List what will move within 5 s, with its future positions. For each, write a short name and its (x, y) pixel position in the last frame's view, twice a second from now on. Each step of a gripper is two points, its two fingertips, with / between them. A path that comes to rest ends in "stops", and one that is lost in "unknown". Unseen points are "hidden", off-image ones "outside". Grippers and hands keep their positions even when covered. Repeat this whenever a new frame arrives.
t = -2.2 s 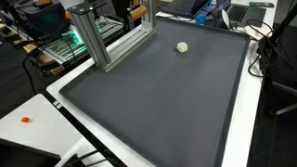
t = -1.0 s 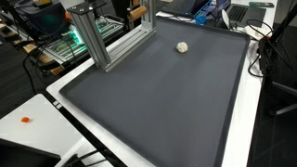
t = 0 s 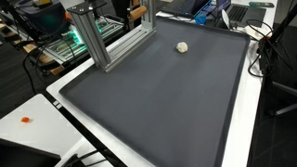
wooden dough roller: (137, 9) (137, 9) (137, 9) (137, 9) (138, 9) (142, 8) (151, 6) (164, 7) (172, 10) (173, 14) (176, 21)

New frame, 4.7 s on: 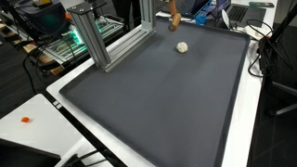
wooden dough roller: (174, 16) (177, 23) (178, 28) (180, 33) (183, 36) (185, 37) (181, 38) (177, 38) (175, 39) (178, 39) (183, 39)
black robot gripper: outside (173, 10)/(176, 6) (174, 15)/(177, 12) (176, 20)/(179, 17) (180, 24)/(182, 20) (182, 25)/(184, 22) (178, 26)/(181, 23) (174, 26)/(177, 23) (173, 27)/(176, 24) (175, 27)/(178, 23) (180, 27)/(183, 23)

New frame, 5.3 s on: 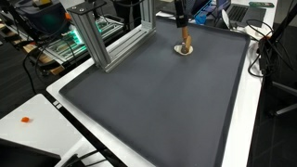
wooden dough roller: (186, 39) (189, 39) (189, 39) (183, 39) (178, 39) (178, 39) (185, 40) (189, 41) (189, 41) (186, 41) (183, 40)
black robot gripper: (183, 27)/(185, 24) (185, 27)/(188, 24) (185, 28)/(188, 24) (180, 27)/(183, 24) (175, 27)/(178, 23) (175, 27)/(179, 24) (181, 27)/(185, 25) (184, 29)/(189, 26) (184, 29)/(189, 26) (181, 29)/(187, 25) (179, 28)/(184, 25)

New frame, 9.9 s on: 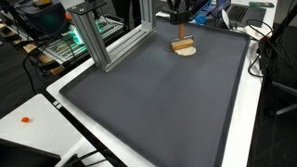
wooden dough roller: (182, 39) (180, 36) (182, 38) (186, 41) (188, 43) (190, 42) (193, 36) (195, 25) (182, 18) (169, 11) (155, 9)
black robot gripper: (178, 24)/(185, 22) (176, 21)/(183, 20) (179, 23)/(186, 21) (181, 25)/(189, 22) (184, 27)/(191, 25) (185, 25)/(193, 23) (188, 17)/(195, 15) (190, 5)/(198, 2) outside outside outside

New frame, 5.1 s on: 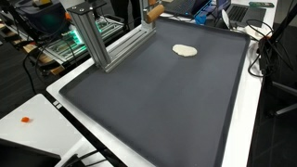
wooden dough roller: (153, 9) (150, 8) (147, 8) (144, 8) (141, 8) (140, 8) (139, 8) (138, 9) stops

